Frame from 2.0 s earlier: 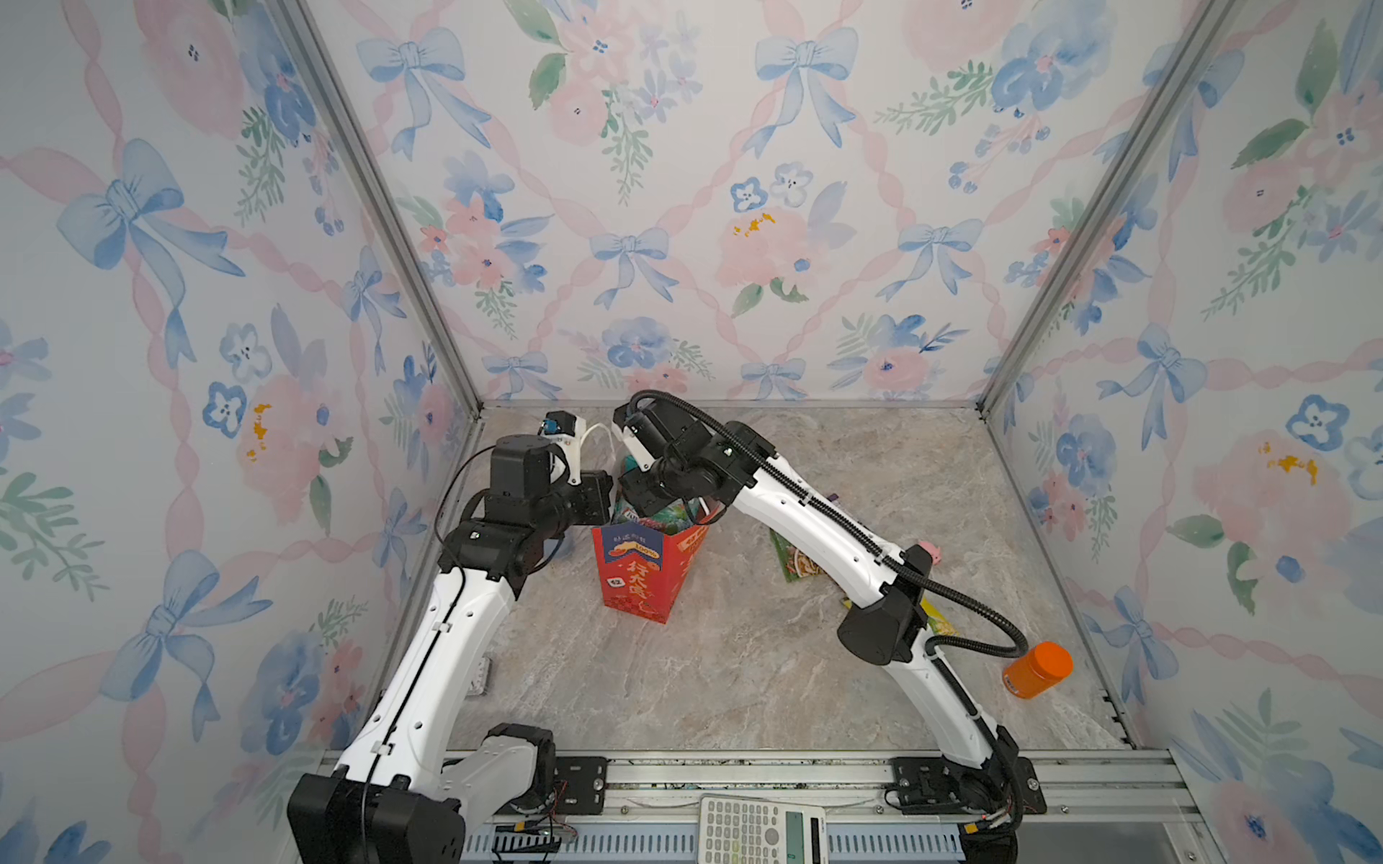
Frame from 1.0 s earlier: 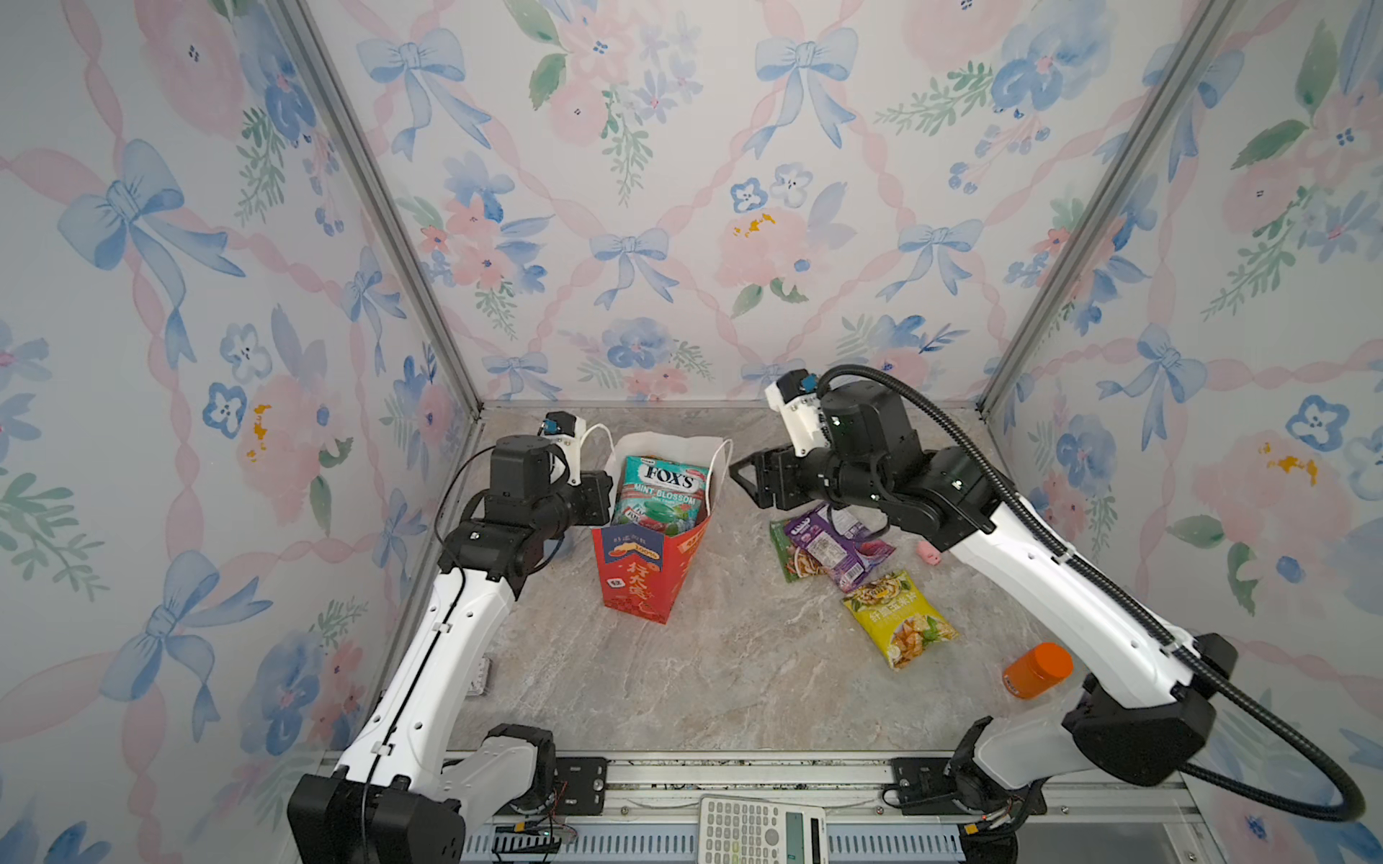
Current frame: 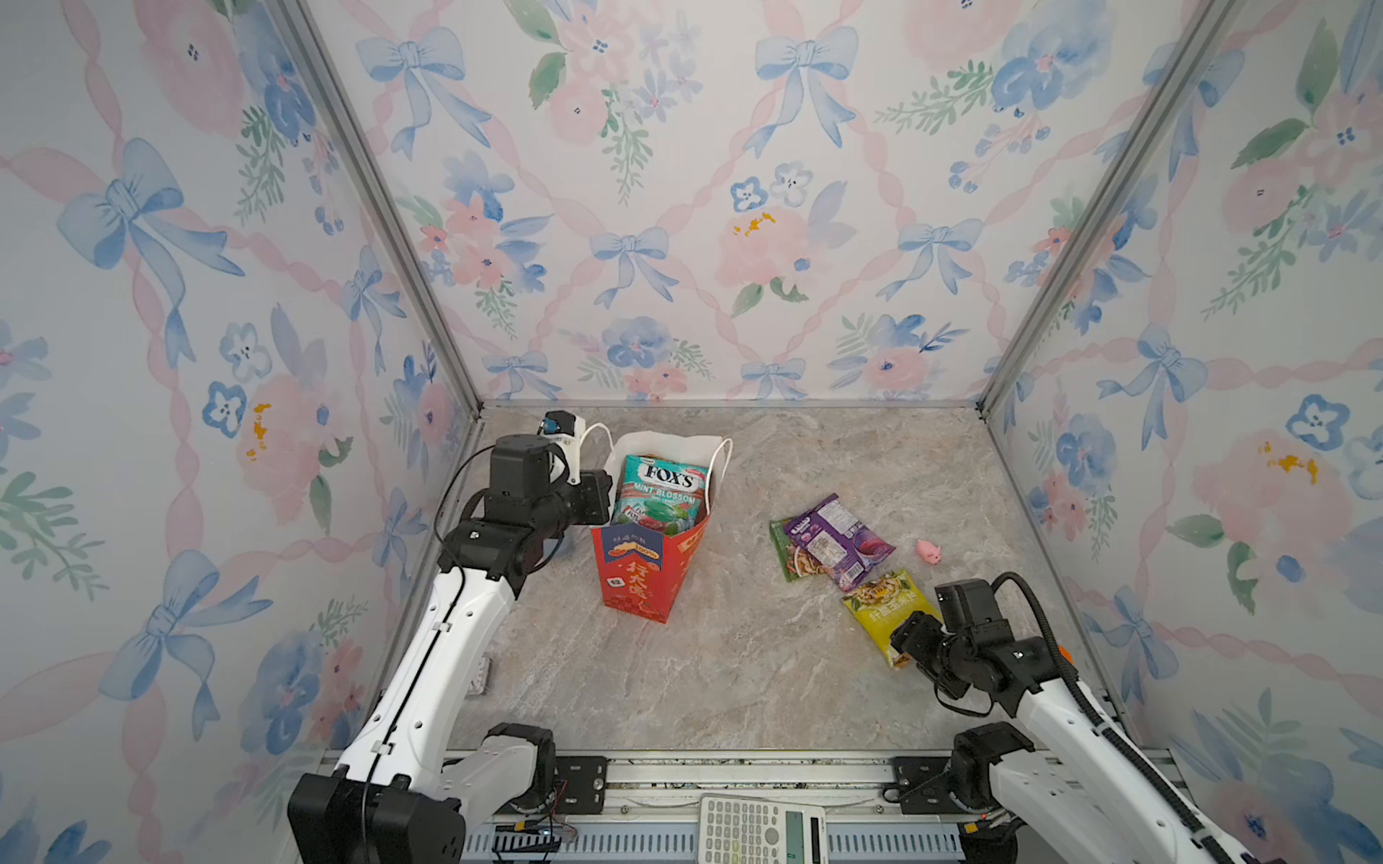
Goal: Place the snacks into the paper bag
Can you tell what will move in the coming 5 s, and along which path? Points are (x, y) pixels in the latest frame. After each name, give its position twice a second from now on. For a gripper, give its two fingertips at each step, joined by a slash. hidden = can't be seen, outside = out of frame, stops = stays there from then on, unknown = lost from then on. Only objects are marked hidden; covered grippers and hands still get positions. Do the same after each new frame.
yellow snack bag: (897, 618) (893, 616) (891, 610) (892, 586) (862, 508) (784, 417) (719, 390) (676, 424) (668, 452) (657, 467) (660, 476)
robot's right gripper: (894, 636)/(926, 666) (889, 627)/(915, 656) (900, 631)/(908, 640) (913, 615)/(914, 616) (883, 530)/(884, 530) (812, 430)/(813, 430) (743, 395)/(744, 395) (710, 427)/(711, 427) (706, 450)/(707, 449) (691, 461)/(692, 460) (697, 470)/(698, 469)

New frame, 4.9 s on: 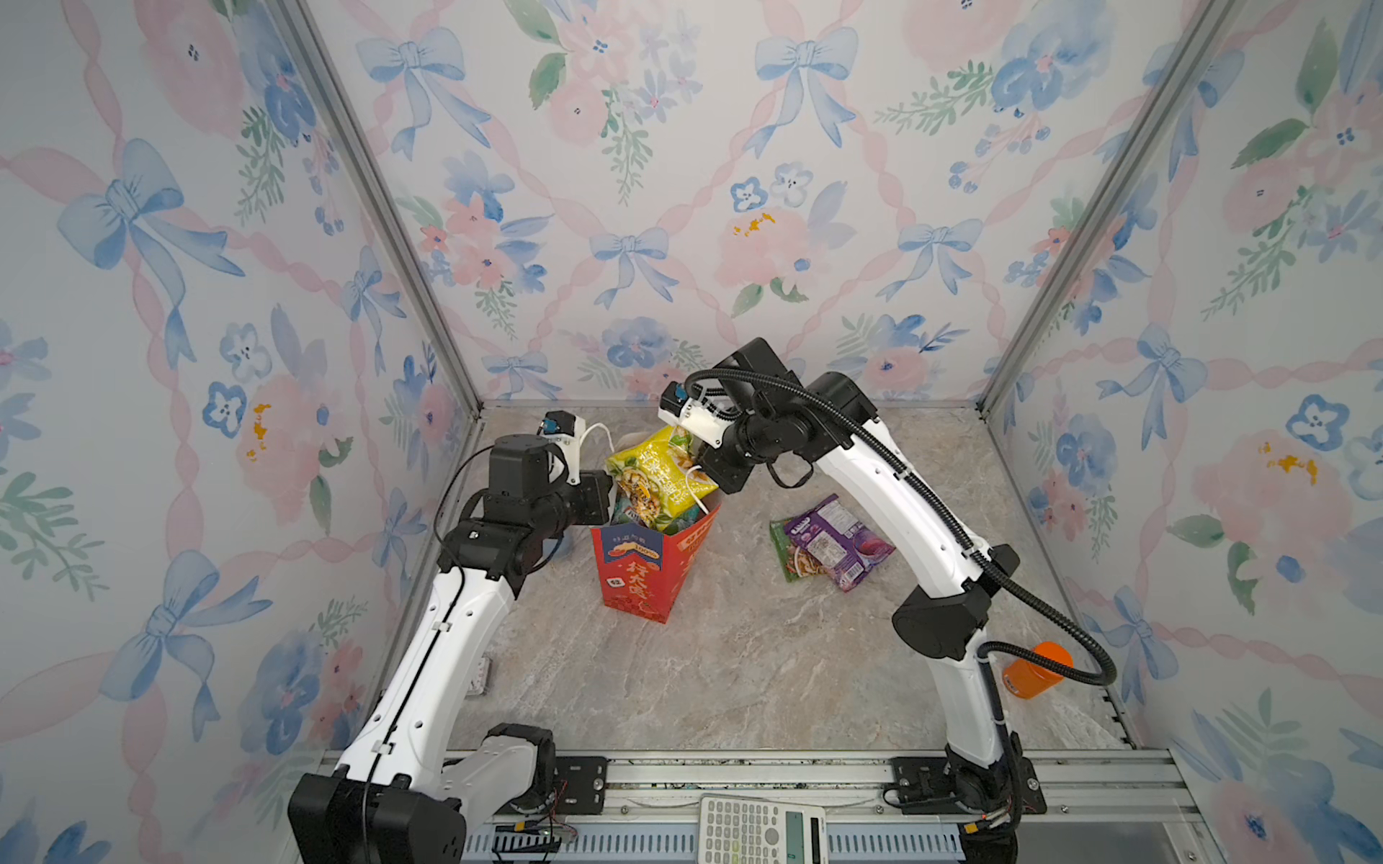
yellow snack bag: (659, 475) (661, 477) (660, 481) (660, 484) (657, 491) (657, 492) (655, 499) (655, 503) (660, 498) stops
robot's right gripper: (696, 467)/(697, 466) (684, 470)/(704, 446) (683, 426)/(706, 408) (660, 460)/(683, 443) (655, 474)/(676, 460) (647, 467)/(670, 454) (644, 484)/(666, 472) (643, 488)/(665, 478) (637, 468)/(664, 455) (756, 436)/(786, 432) (871, 555)/(900, 571)

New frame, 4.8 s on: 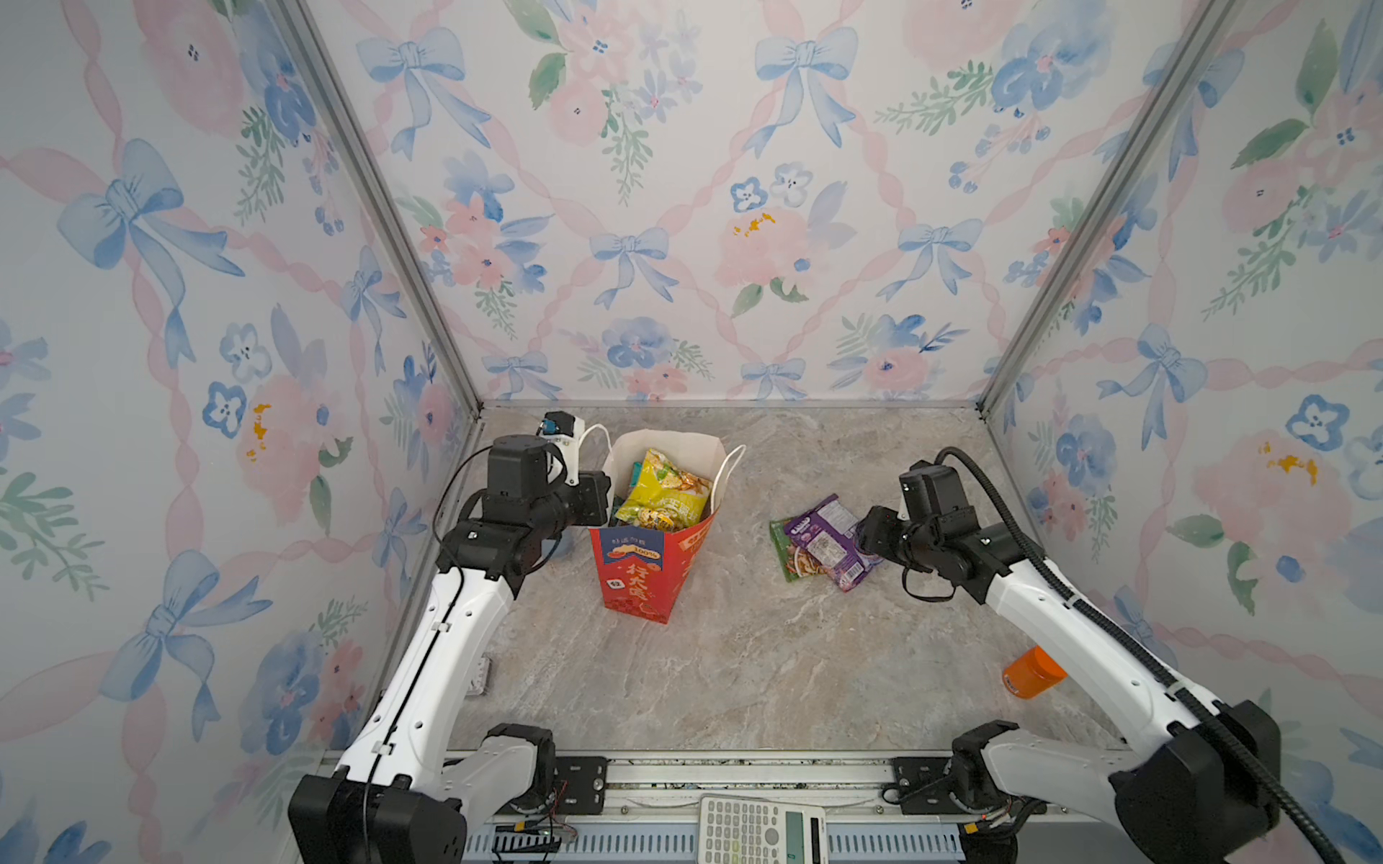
purple snack bag: (836, 542) (836, 542) (836, 542) (835, 541) (832, 538) (842, 521) (830, 443) (770, 393) (715, 394) (692, 427) (683, 462)
robot's right gripper: (858, 528)/(887, 539) (868, 554)/(902, 582) (859, 549)/(893, 581) (851, 548)/(877, 575) (856, 553)/(862, 560) (873, 535)/(876, 537) (860, 450)/(863, 452) (799, 380)/(802, 381) (738, 383)/(741, 381) (718, 409)/(720, 408) (708, 440)/(710, 439)

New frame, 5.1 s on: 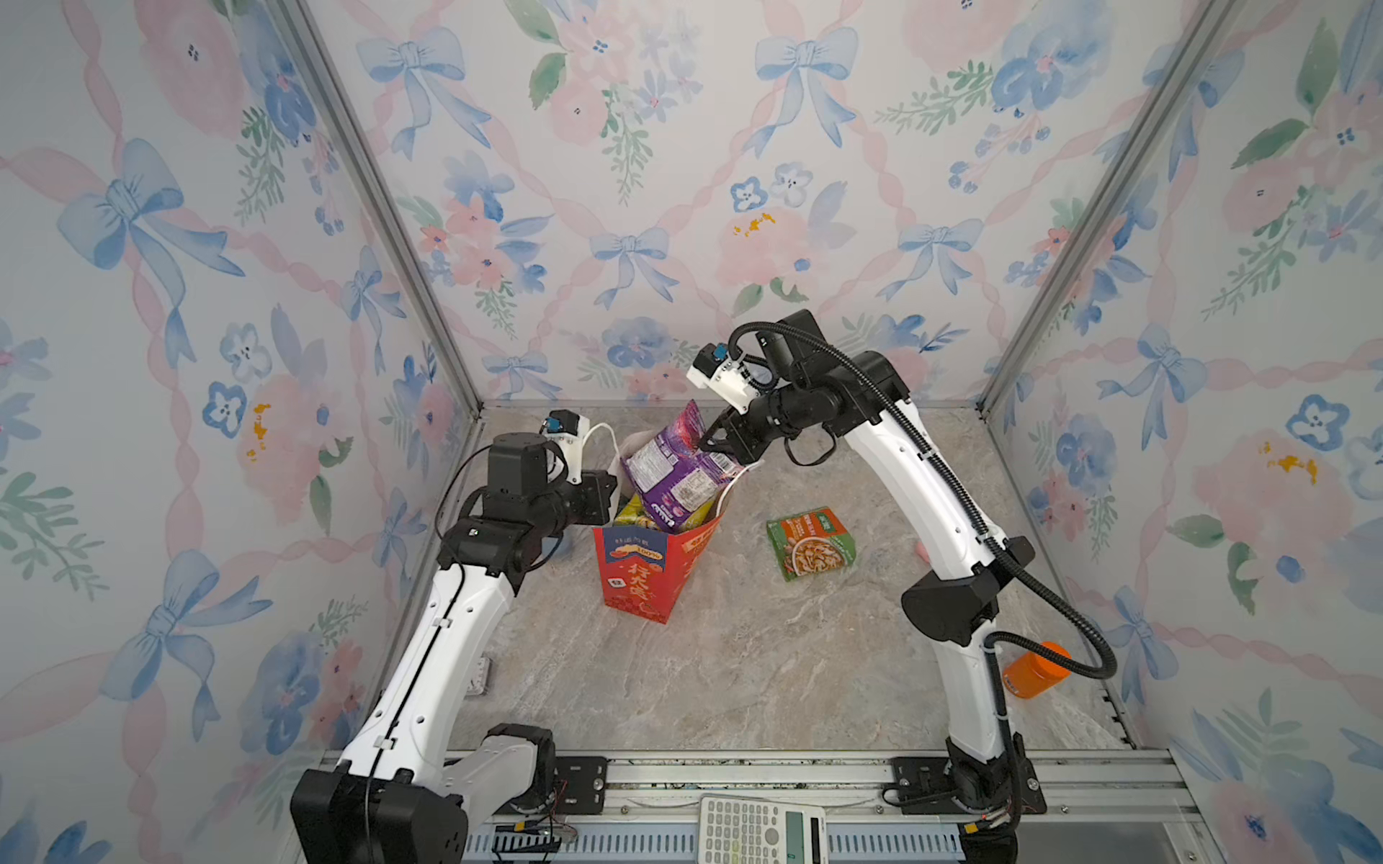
purple snack bag: (681, 469) (676, 480) (676, 480) (676, 481) (674, 486) (666, 492) (669, 489) (667, 490) (664, 496) (661, 501) (670, 492)
robot's right gripper: (701, 446)/(703, 444) (675, 460)/(692, 444) (683, 411)/(712, 393) (680, 440)/(711, 423) (672, 454)/(684, 448) (645, 468)/(664, 457) (657, 434)/(687, 418) (661, 456)/(681, 445) (662, 482)/(679, 472) (657, 482)/(674, 474) (644, 446)/(672, 433)

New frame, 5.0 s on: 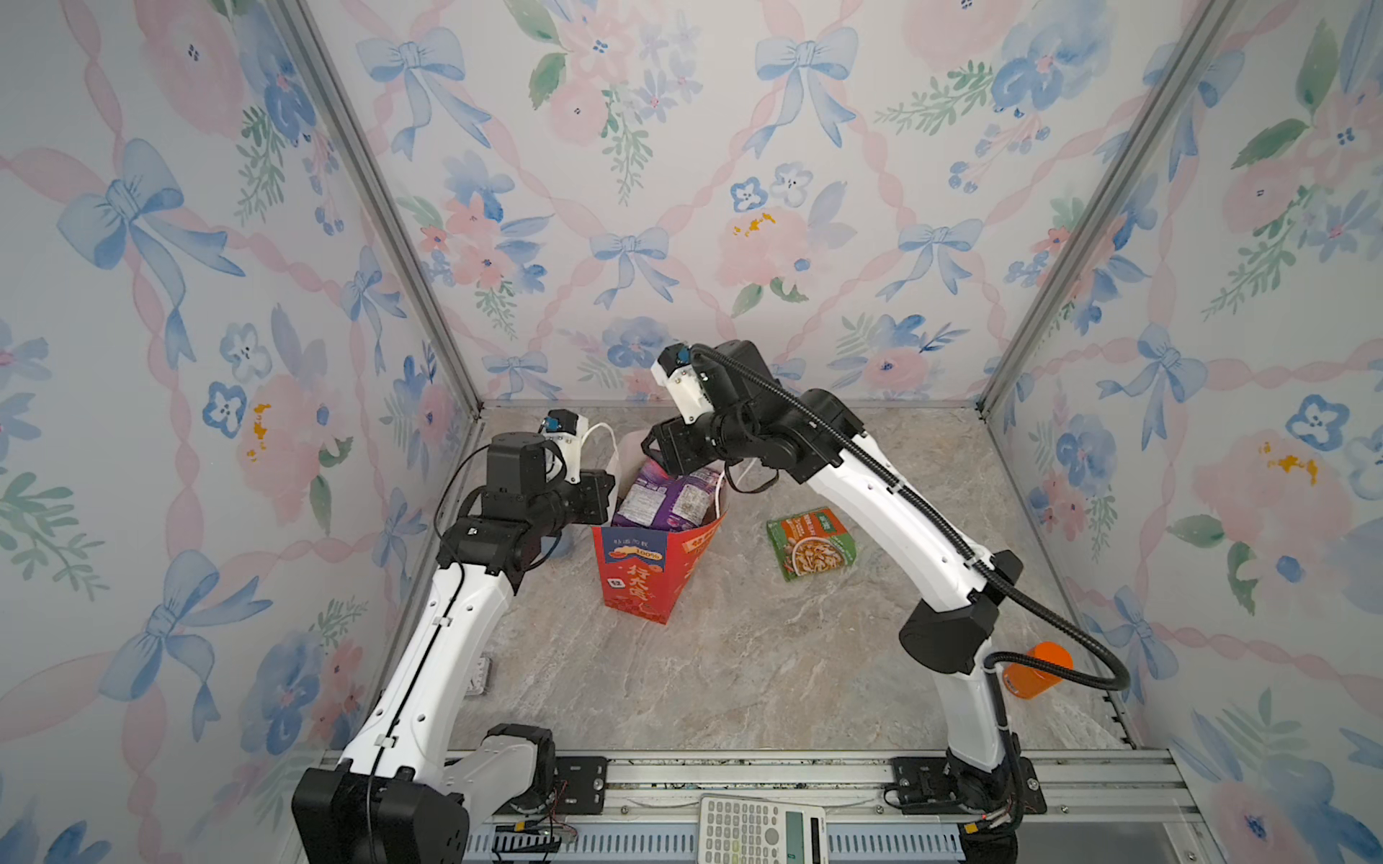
green and orange food packet: (810, 544) (810, 544) (807, 541) (803, 539) (800, 536) (784, 531) (775, 531) (770, 545) stops
robot's right gripper: (644, 446)/(672, 433) (766, 433)/(799, 427) (853, 521)/(882, 533) (818, 544)/(848, 567) (807, 533)/(835, 557) (803, 524)/(820, 535) (809, 527)/(810, 528) (784, 546)/(808, 550) (747, 550)/(782, 553) (735, 543)/(770, 546) (725, 522)/(760, 526)

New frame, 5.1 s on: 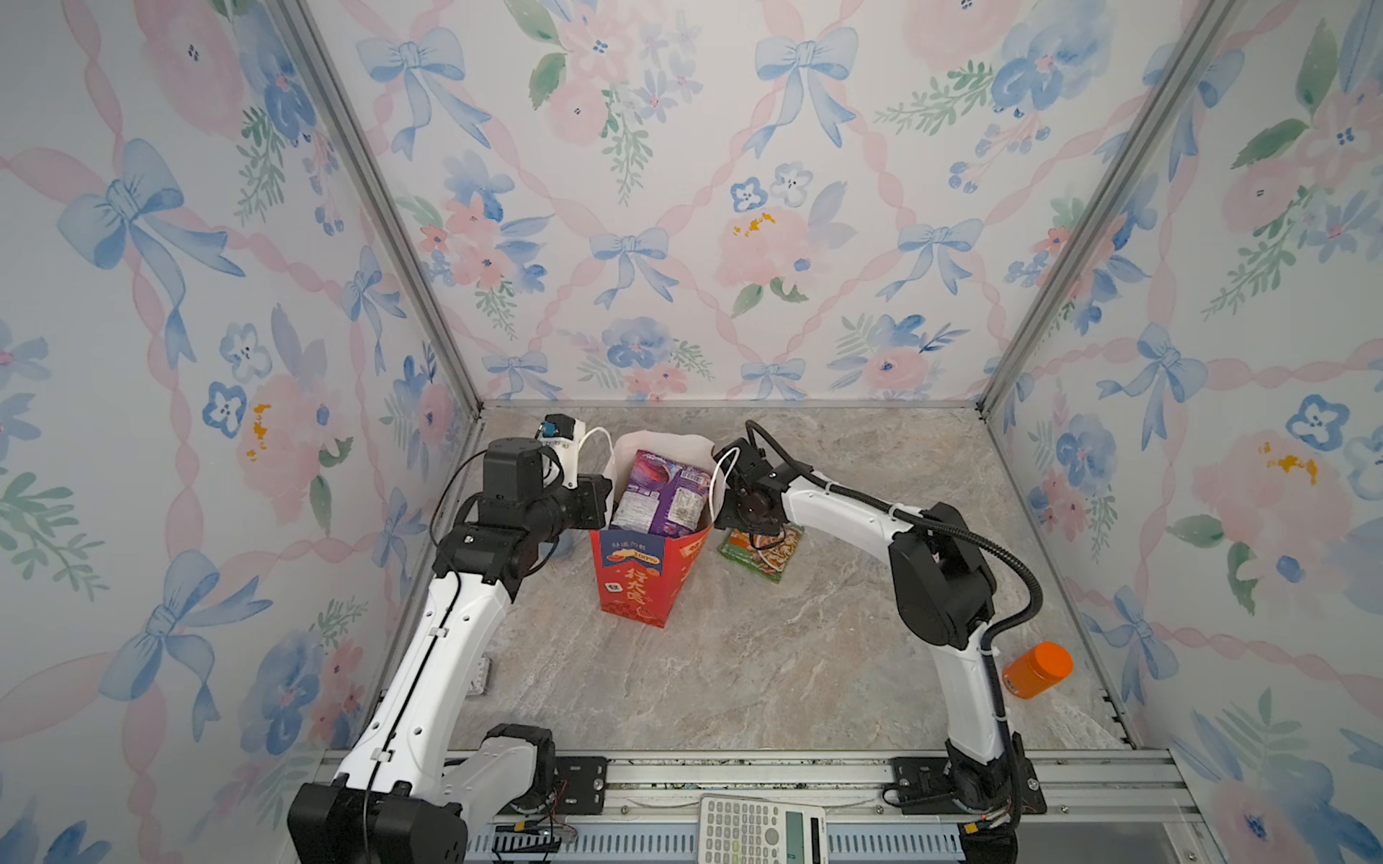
green and orange food packet: (761, 544) (761, 544) (787, 553) (813, 498) (774, 398) (679, 445) (672, 486) (672, 499) (670, 495) stops
robot's left gripper: (612, 484)/(612, 484) (610, 484)/(611, 484) (618, 484)/(618, 484) (633, 480)/(634, 480) (638, 477)/(638, 477) (635, 476)/(636, 476) (630, 474)/(631, 474) (627, 473)/(629, 473) (605, 447)/(637, 449) (587, 430)/(639, 435) (582, 423)/(635, 429)
robot's right gripper: (722, 518)/(756, 523) (732, 529)/(754, 531) (770, 540)/(771, 540) (803, 477)/(804, 478) (749, 367)/(750, 367) (655, 447)/(656, 446) (659, 480)/(660, 479) (658, 498)/(665, 492) (651, 501)/(668, 489) (633, 459)/(674, 439) (637, 436)/(674, 422)

